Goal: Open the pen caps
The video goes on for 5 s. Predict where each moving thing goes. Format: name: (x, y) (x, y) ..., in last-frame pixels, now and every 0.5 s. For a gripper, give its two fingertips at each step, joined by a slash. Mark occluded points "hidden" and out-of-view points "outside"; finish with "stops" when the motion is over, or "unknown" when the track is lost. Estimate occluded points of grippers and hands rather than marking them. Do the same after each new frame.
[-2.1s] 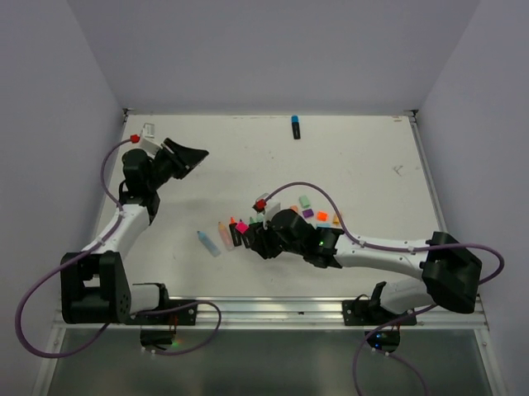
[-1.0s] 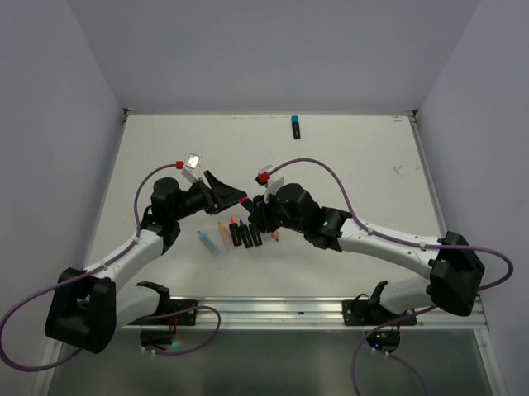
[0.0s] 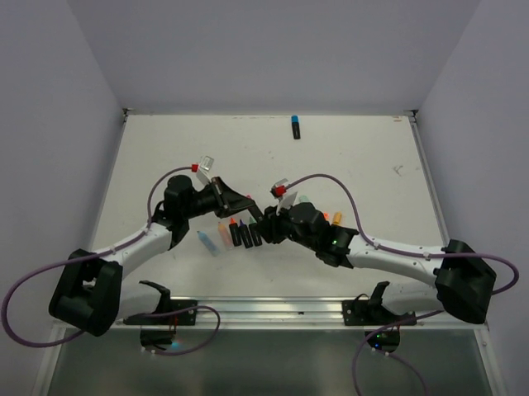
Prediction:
black highlighter with pink tip: (257, 214) (243, 188) (252, 205) (256, 211) (260, 213) (260, 214) (259, 214) stops
pink cap: (250, 200) (231, 176) (246, 188) (251, 193) (254, 195) (254, 197) (254, 197) (253, 192) (254, 194) (254, 195) (249, 188)
robot's left gripper: (251, 200)/(251, 200) (235, 176)/(236, 175) (250, 192)/(250, 193) (257, 198)/(257, 199) (258, 197)/(258, 197) (258, 194)/(258, 196) (257, 193)/(258, 193) (259, 194)/(259, 194) (259, 194)/(260, 194) (259, 192)/(260, 192) (258, 190)/(259, 190)
robot's right gripper: (255, 228)/(260, 224) (280, 253)/(284, 250) (268, 215)/(287, 204) (250, 221)/(258, 211) (247, 216)/(248, 215) (247, 218)/(248, 217) (246, 216)/(247, 215) stops

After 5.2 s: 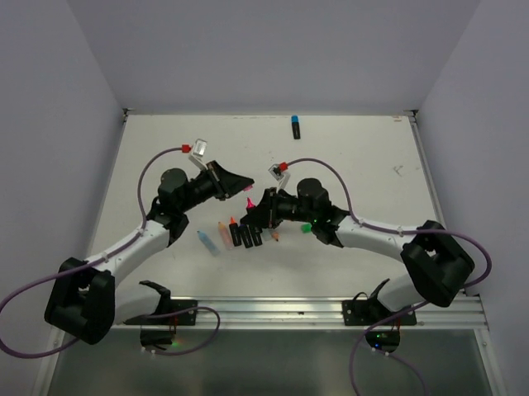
black highlighter with pink tip: (254, 215) (259, 241) (256, 226) (228, 233) (221, 238) (217, 244) stops
pink cap: (246, 185) (226, 165) (207, 175) (179, 178) (180, 181) (181, 182) (194, 185) (217, 188) hidden hidden (321, 246)
robot's left gripper: (251, 180)/(252, 180) (230, 160)/(232, 159) (209, 168)/(211, 168) (175, 173)/(178, 172) (178, 176)/(181, 175) (178, 177)/(180, 176) (187, 179)/(189, 178) (256, 205)/(258, 205) (303, 226)/(306, 227) (308, 220)/(312, 221) (308, 215)/(317, 218)
robot's right gripper: (241, 221)/(243, 220) (256, 241)/(259, 240) (254, 229)/(257, 227) (222, 239)/(225, 237) (214, 241)/(216, 240) (211, 246)/(218, 242) (217, 237)/(227, 230) (312, 186)/(324, 186) (324, 195)/(336, 197) stops

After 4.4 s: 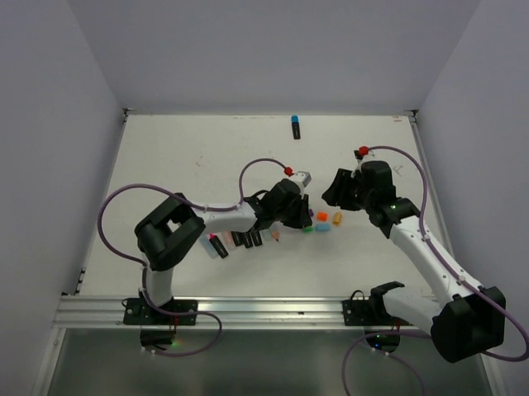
robot's left gripper: (307, 221)/(311, 222) (309, 216)/(318, 219) (266, 178)/(284, 179) (241, 186)/(260, 185) (239, 189)/(257, 188) (240, 190)/(256, 188) (238, 189)/(253, 187) (239, 189)/(254, 187) (241, 189)/(255, 187) (241, 176)/(257, 173) (241, 175)/(256, 173)
robot's right gripper: (323, 196)/(335, 197) (324, 196)/(336, 198) (310, 164)/(325, 166) (293, 127)/(311, 127) (291, 135)/(308, 134) (286, 137)/(299, 135) (285, 137)/(296, 135) (278, 134)/(294, 135) (276, 134)/(292, 137) (277, 133)/(294, 136) (282, 131)/(298, 134)

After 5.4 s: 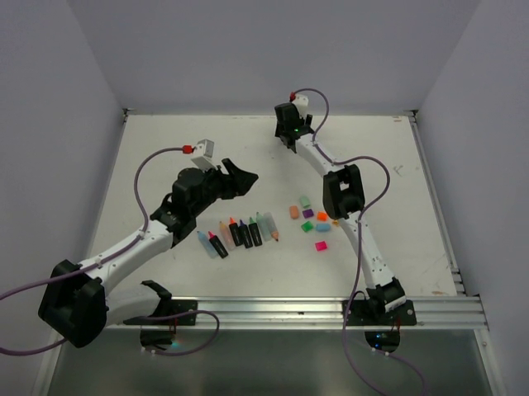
black highlighter with blue tip: hidden hidden hidden hidden hidden (312, 157) (297, 189) (283, 210) stops
bright blue cap: hidden hidden hidden hidden hidden (310, 145) (291, 176) (274, 198) stops
robot's left gripper: (241, 177)/(256, 175) (240, 179)/(255, 176) (241, 180)/(255, 178) (242, 179)/(256, 177) (246, 185)/(260, 182) (255, 193)/(267, 189) (262, 195)/(272, 191) (269, 198)/(277, 193) (271, 197)/(277, 192) (274, 198)/(276, 195) (274, 198)/(275, 197)
robot's right gripper: (286, 131)/(302, 134) (291, 131)/(303, 133) (302, 129)/(310, 131) (303, 132)/(309, 133) (310, 151)/(316, 152) (311, 162)/(317, 162) (295, 192)/(302, 190) (284, 215)/(290, 213) (280, 218)/(286, 216) stops

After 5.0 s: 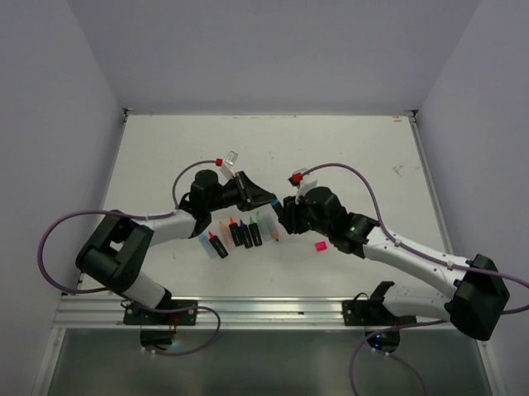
black highlighter with blue tip: (281, 213) (277, 217) (280, 228) (291, 237) hidden hidden hidden (270, 224) stops
bright blue cap: (274, 200) (266, 200) (243, 175) (220, 166) (214, 183) (211, 194) (211, 198) (215, 202) (219, 203) (223, 205) (228, 208)
black highlighter with orange tip: (236, 232) (236, 232) (236, 232) (236, 232) (236, 232) (236, 232) (231, 233) (226, 236) stops
black highlighter with purple tip: (246, 233) (246, 233) (246, 233) (246, 233) (246, 233) (246, 233) (241, 235) (236, 237) stops
black highlighter with green tip: (255, 231) (255, 231) (255, 231) (255, 231) (255, 231) (255, 231) (250, 232) (245, 235) stops
pale green highlighter: (264, 226) (264, 226) (264, 226) (264, 226) (264, 226) (264, 226) (257, 227) (252, 230) stops
grey highlighter with peach tip: (272, 228) (272, 228) (272, 228) (272, 228) (272, 228) (272, 228) (265, 228) (260, 230) stops
robot's left gripper: (274, 198)/(275, 197) (271, 201)/(272, 199) (257, 185)/(258, 184) (224, 164)/(226, 163) (211, 181)/(213, 180) (209, 191)/(211, 190) (211, 196)/(213, 196) (214, 199)/(216, 198) (216, 201)/(218, 201) (220, 202)/(223, 202) (230, 205)/(232, 205)
robot's right gripper: (280, 218)/(288, 215) (272, 217)/(277, 215) (270, 223)/(276, 220) (296, 232)/(303, 230) (282, 225)/(288, 223) (279, 225)/(285, 222) (268, 220)/(274, 218) (263, 223)/(270, 221) (263, 226)/(274, 222) (271, 220)/(282, 216) (278, 227)/(289, 223)

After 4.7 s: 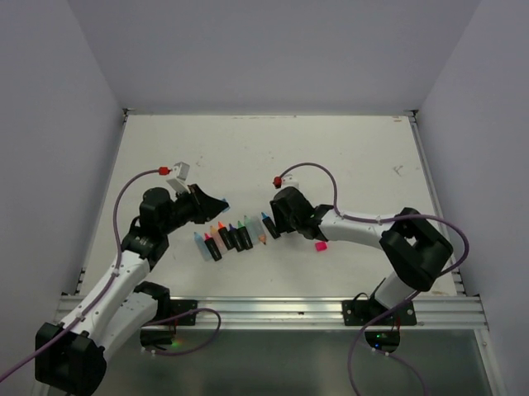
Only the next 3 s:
bright blue cap: (225, 205) (232, 210) (244, 214) (286, 232) (300, 239) (307, 243) (309, 243)
robot's left gripper: (225, 203)/(227, 203) (233, 207)/(235, 207) (245, 212)/(247, 212) (288, 228)/(291, 228) (300, 231)/(306, 232) (294, 224)/(311, 227) (269, 210)/(290, 214)
robot's right gripper: (278, 223)/(289, 219) (272, 228)/(283, 224) (282, 215)/(295, 212) (332, 195)/(346, 197) (336, 206)/(350, 207) (332, 213)/(355, 214) (318, 235)/(346, 237)

